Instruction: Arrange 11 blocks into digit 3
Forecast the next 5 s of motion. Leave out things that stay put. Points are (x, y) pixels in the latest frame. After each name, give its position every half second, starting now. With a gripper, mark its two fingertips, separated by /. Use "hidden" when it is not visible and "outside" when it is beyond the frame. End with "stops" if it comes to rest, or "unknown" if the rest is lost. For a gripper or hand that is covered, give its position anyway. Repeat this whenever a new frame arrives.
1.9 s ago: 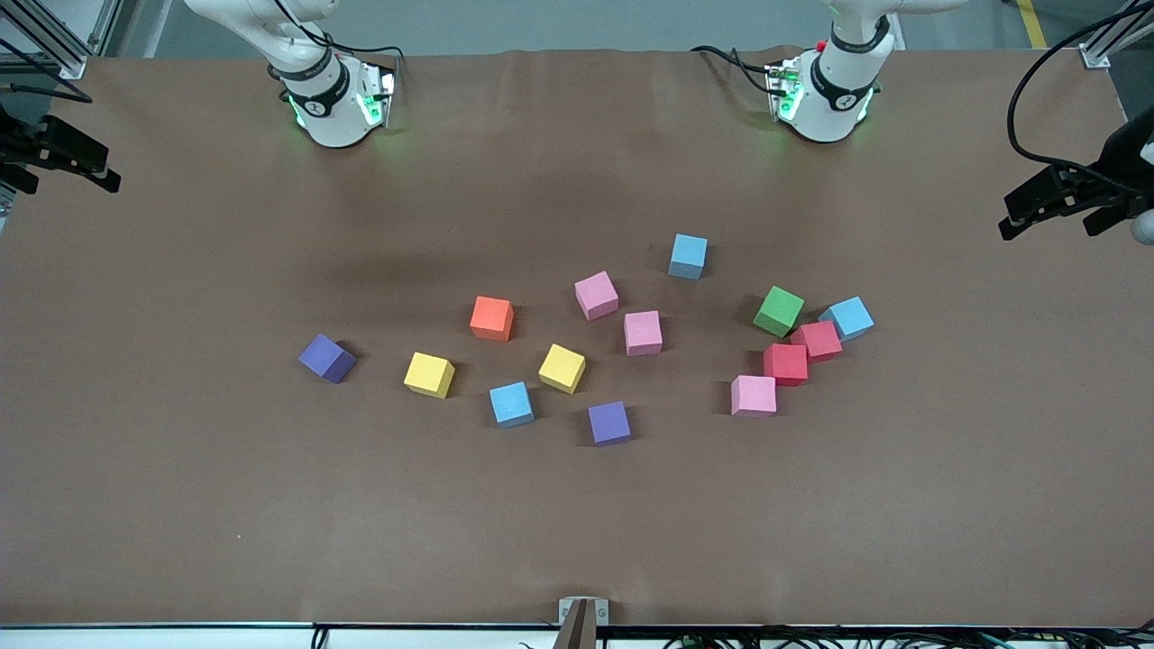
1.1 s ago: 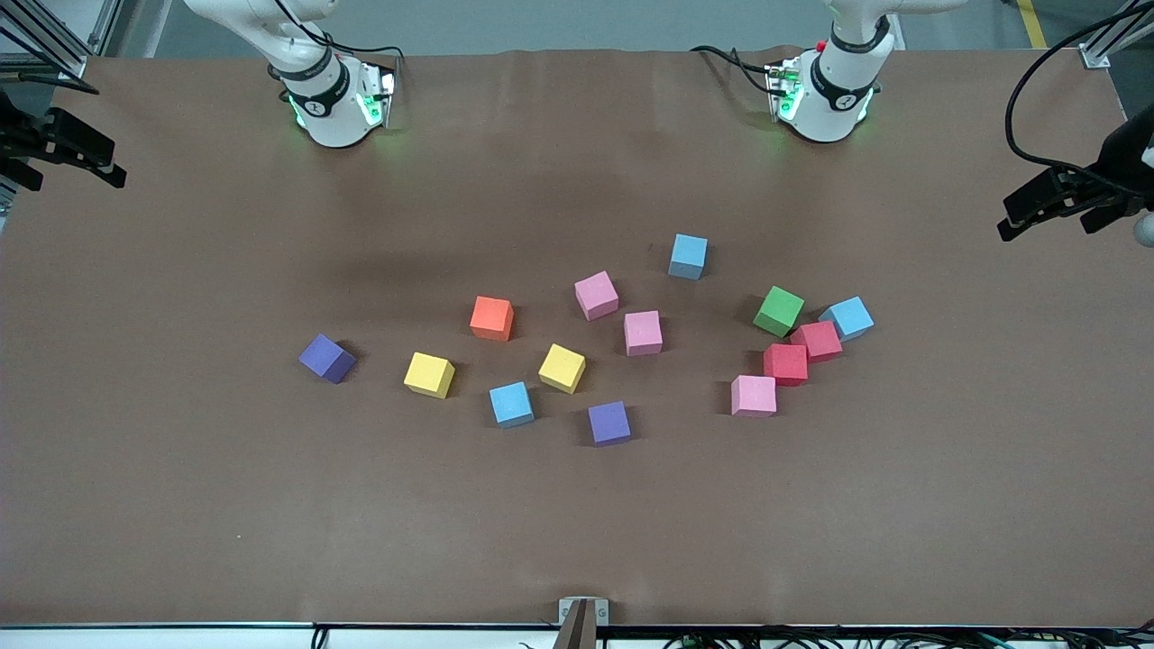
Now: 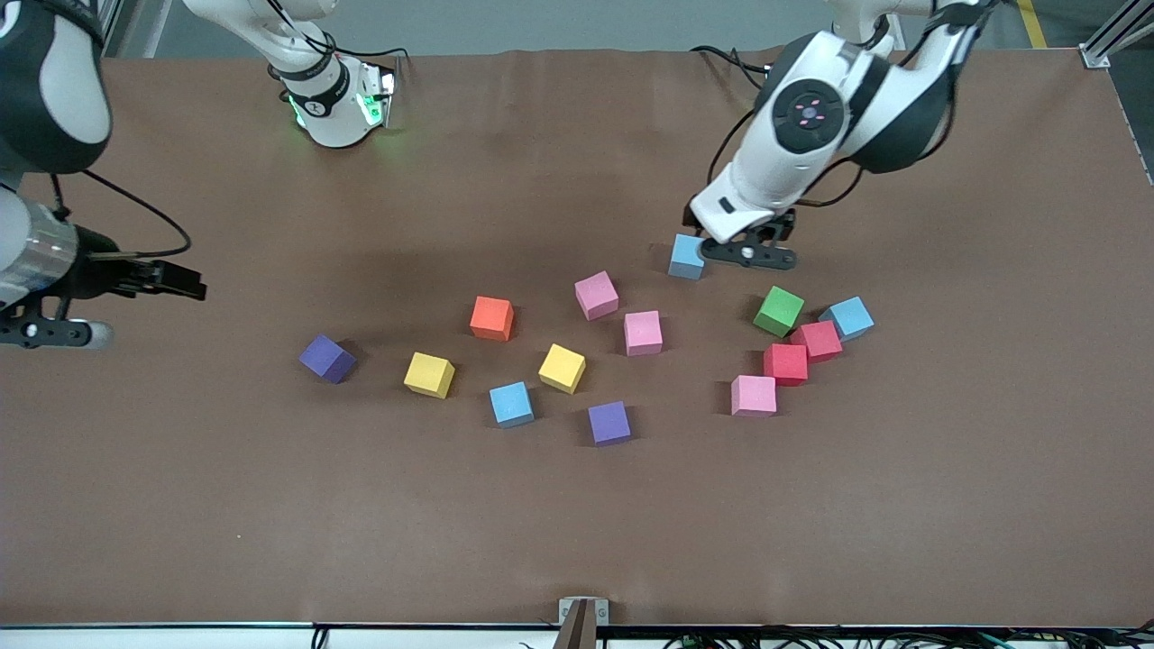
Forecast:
light blue block: (687, 256) (687, 256) (687, 256) (686, 258) (680, 261) (656, 257) (603, 235) (580, 244) (572, 239) stops
orange block: (492, 319) (492, 319) (492, 319) (492, 319) (492, 320) (492, 321) (492, 323) (483, 329) (447, 317) (425, 284) (433, 277)
robot's left gripper: (699, 233)/(754, 241) (678, 232)/(726, 243) (677, 234)/(722, 246) (668, 241)/(710, 254) (672, 254)/(699, 260) (646, 246)/(672, 246) (589, 227)/(614, 225) (563, 241)/(588, 239) (558, 234)/(583, 234) (556, 232)/(585, 232) (552, 227)/(597, 227)
robot's right gripper: (141, 291)/(204, 294) (284, 292)/(342, 298) (409, 305)/(460, 311) (443, 319)/(489, 327) (464, 317)/(508, 327) (473, 310)/(516, 321) (475, 314)/(508, 323) (474, 316)/(496, 332) (438, 307)/(453, 332) (413, 268)/(424, 295) (424, 264)/(430, 292)

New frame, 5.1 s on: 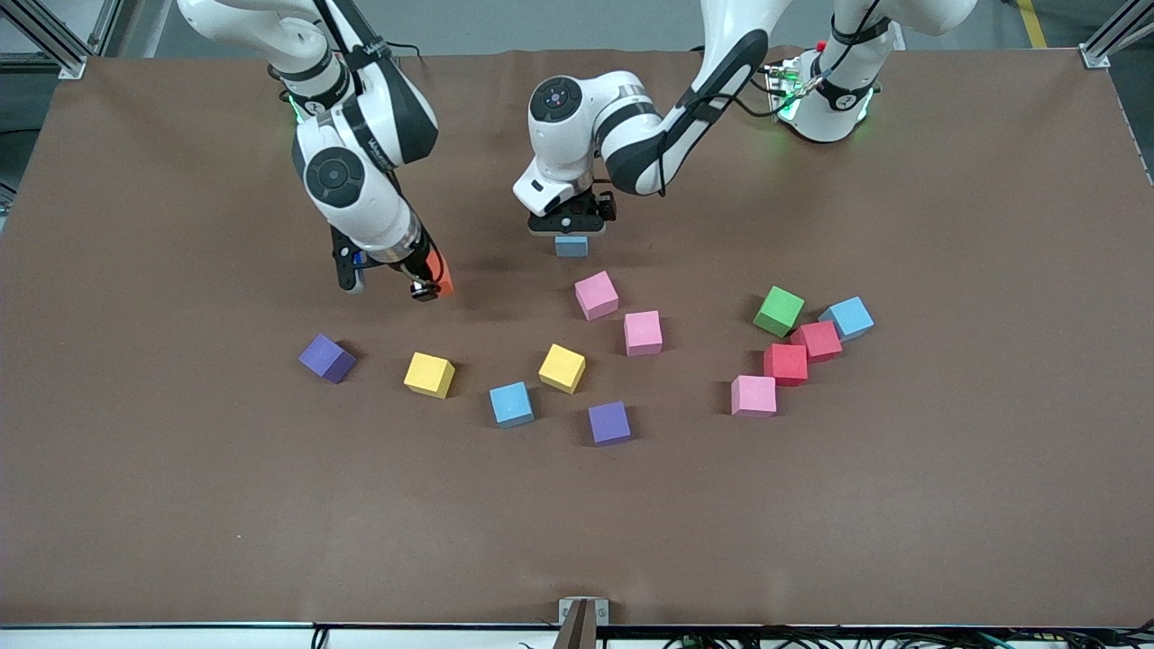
orange block: (435, 276) (477, 261) (501, 261) (515, 247) (523, 238) (528, 237) (534, 234) stops
green block: (779, 310) (779, 310) (779, 310) (778, 311) (777, 314) (777, 314) (774, 313) (758, 309) (723, 295) (697, 273) (672, 251)
robot's left gripper: (553, 227)/(598, 227) (606, 258)/(656, 263) (692, 284)/(741, 299) (733, 296)/(778, 316) (766, 302)/(809, 326) (762, 295)/(804, 318) (761, 301)/(794, 319) (745, 304)/(774, 312) (704, 295)/(732, 291) (683, 275)/(703, 257) (669, 259)/(671, 233)
robot's right gripper: (430, 261)/(436, 289) (476, 249)/(480, 276) (501, 248)/(503, 274) (518, 230)/(519, 255) (522, 226)/(523, 251) (531, 223)/(532, 247) (534, 223)/(534, 247) stops

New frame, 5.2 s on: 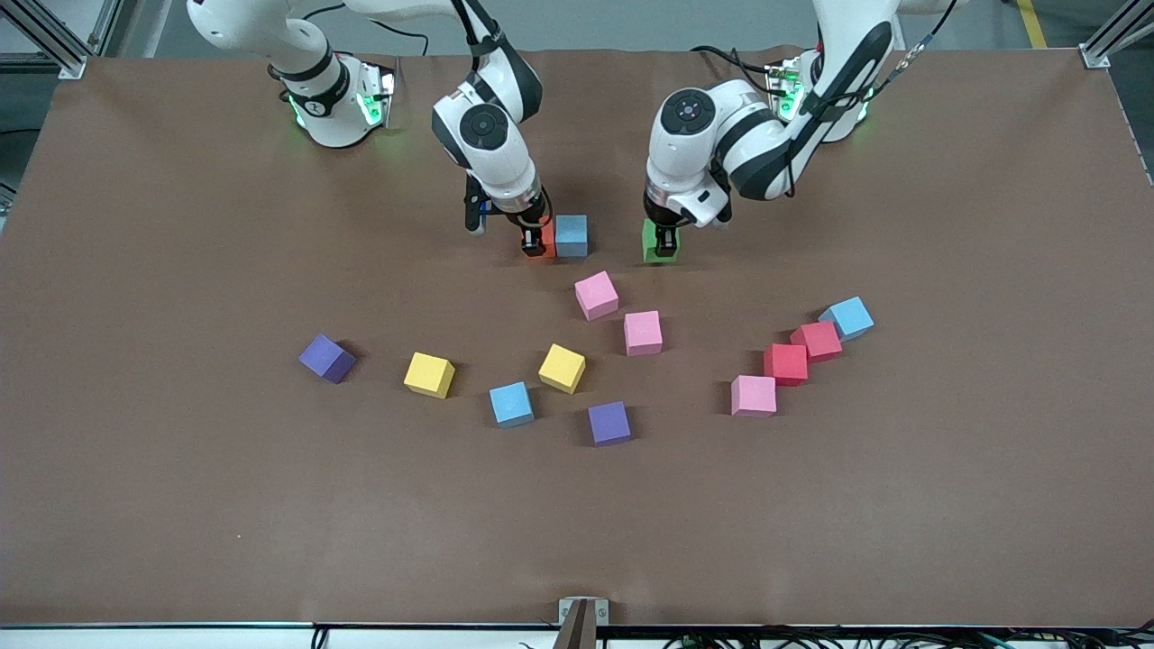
green block: (660, 242) (639, 241) (617, 240) (611, 239) stops
robot's left gripper: (661, 253)/(658, 227) (628, 245)/(627, 219) (615, 251)/(613, 225) (607, 251)/(606, 227) (604, 252)/(603, 225) (608, 257)/(606, 216) (608, 248)/(608, 206) (637, 299)/(648, 255) (681, 337)/(716, 300) (705, 373)/(756, 357) (720, 391)/(772, 388)
robot's right gripper: (540, 225)/(541, 250) (540, 225)/(541, 250) (543, 214)/(545, 253) (543, 215)/(545, 254) (543, 210)/(546, 249) (537, 201)/(540, 242) (521, 219)/(528, 262) (515, 242)/(526, 285) (548, 252)/(568, 293) (569, 265)/(587, 306) (582, 267)/(599, 308)

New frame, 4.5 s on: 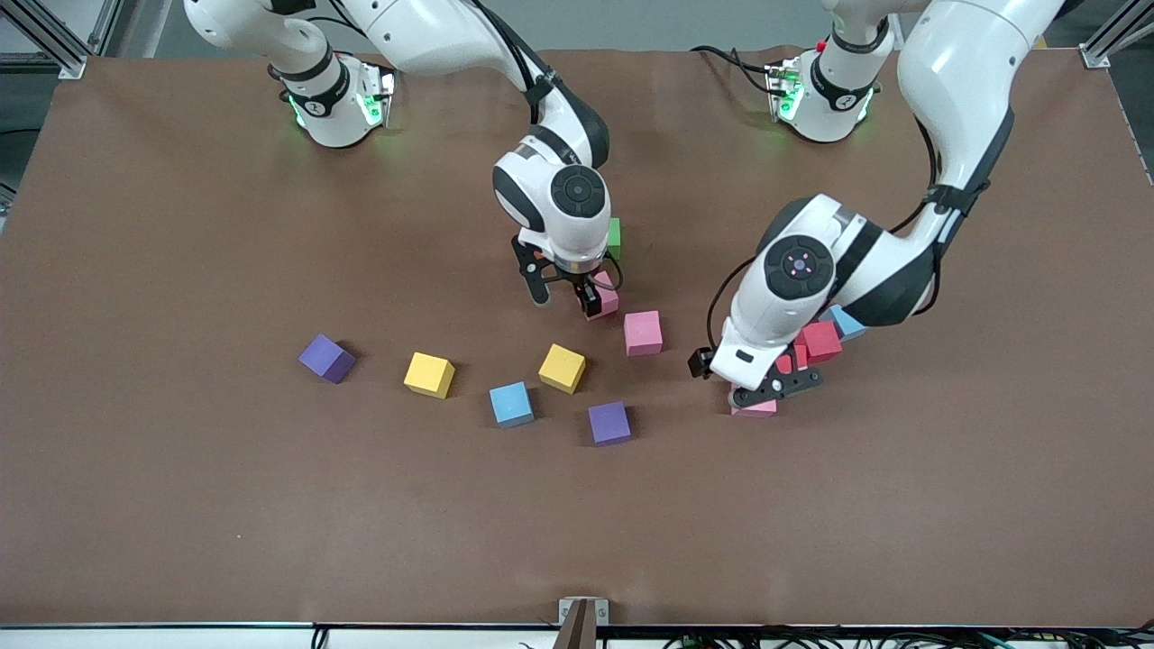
pink block: (597, 294) (597, 296) (597, 297) (599, 299) (593, 301) (565, 293) (543, 285) (545, 279) (545, 273) stops
robot's left gripper: (707, 375)/(757, 360) (720, 391)/(772, 389) (720, 389)/(771, 391) (736, 392)/(787, 398) (732, 394)/(781, 401) (738, 396)/(774, 401) (737, 403)/(769, 406) (734, 398)/(767, 397) (725, 395)/(758, 392) stops
robot's right gripper: (570, 265)/(588, 306) (583, 268)/(600, 308) (589, 277)/(603, 313) (594, 287)/(603, 309) (586, 292)/(604, 303) (554, 285)/(576, 288) (527, 283)/(550, 283) (527, 280)/(550, 280) (533, 271)/(555, 269) stops

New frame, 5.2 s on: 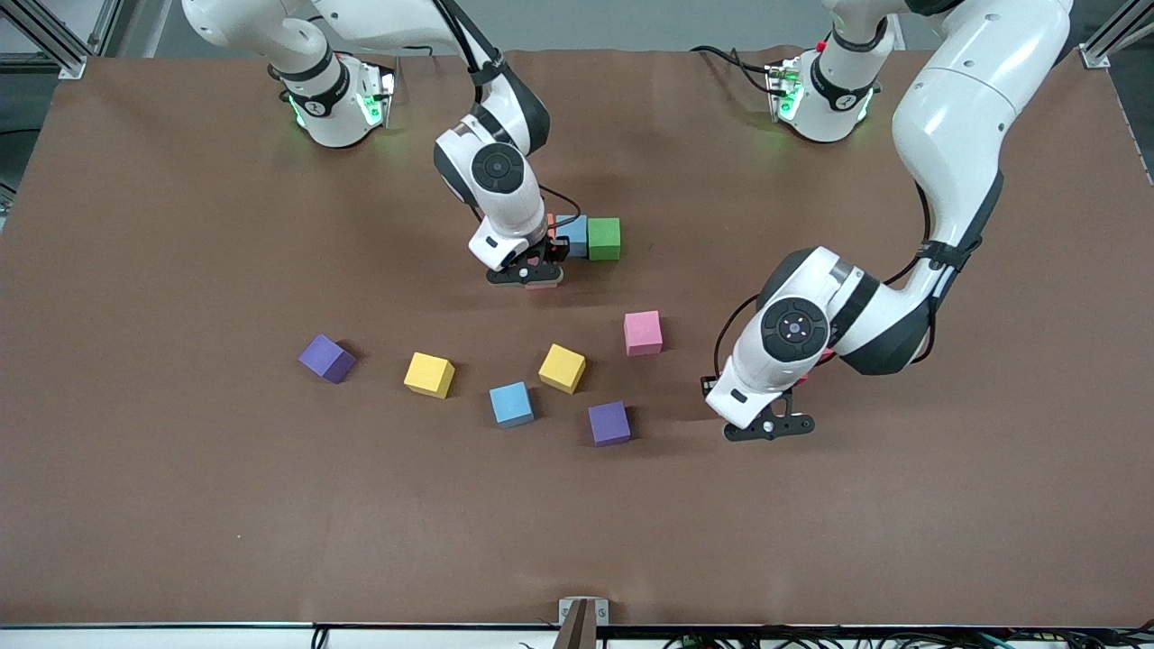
yellow block: (563, 368) (563, 368) (563, 368) (563, 368) (563, 368) (563, 368) (563, 368) (561, 369) (559, 371) (552, 370) (537, 344)
robot's right gripper: (528, 267)/(550, 265) (527, 267)/(551, 265) (515, 267)/(560, 263) (503, 265)/(550, 263) (453, 295)/(501, 300) (509, 316)/(556, 334) (539, 344)/(583, 364) (539, 364)/(577, 383) (547, 369)/(572, 382) (540, 371)/(567, 378) (524, 356)/(552, 358)

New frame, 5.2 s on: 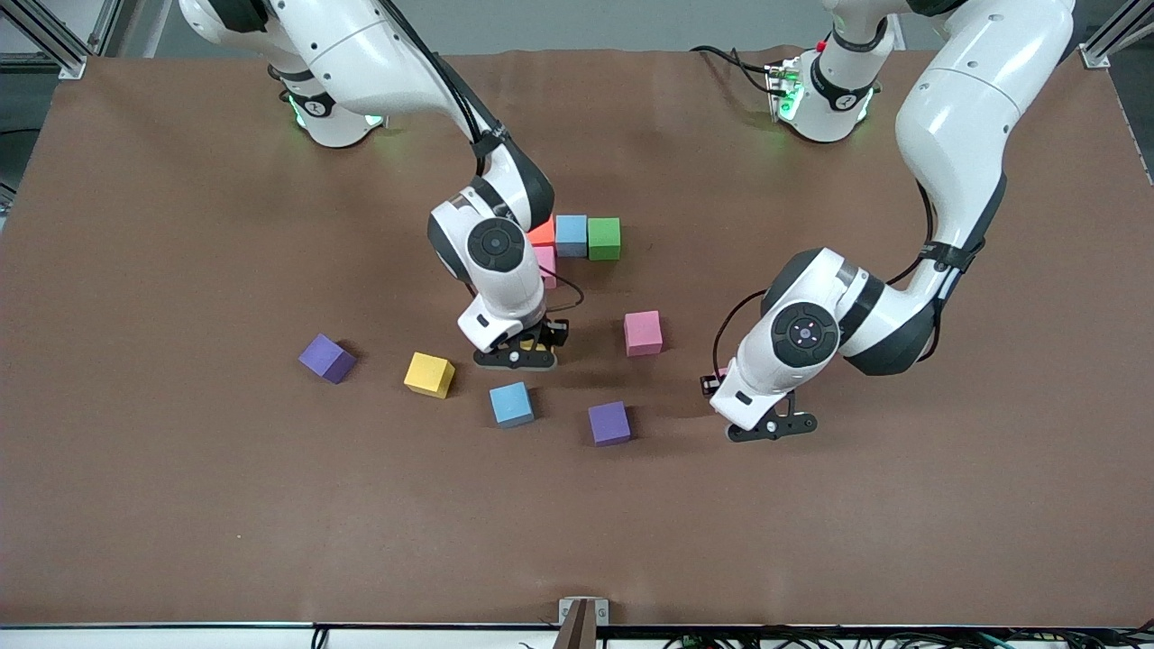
yellow block: (532, 335) (535, 318) (536, 308) (536, 301) stops
pink block: (739, 388) (739, 388) (739, 388) (739, 388) (739, 388) (738, 388) (733, 389) (726, 387) (719, 385) (713, 383) (710, 380)
robot's left gripper: (720, 393)/(750, 389) (720, 393)/(750, 389) (720, 393)/(750, 389) (720, 393)/(750, 389) (719, 393)/(749, 388) (720, 395)/(751, 390) (720, 397)/(749, 387) (715, 398)/(741, 381) (712, 398)/(729, 374) (710, 398)/(718, 368) (709, 397)/(715, 367)
robot's right gripper: (520, 348)/(548, 348) (519, 328)/(546, 327) (522, 319)/(549, 317) (523, 314)/(550, 313) stops

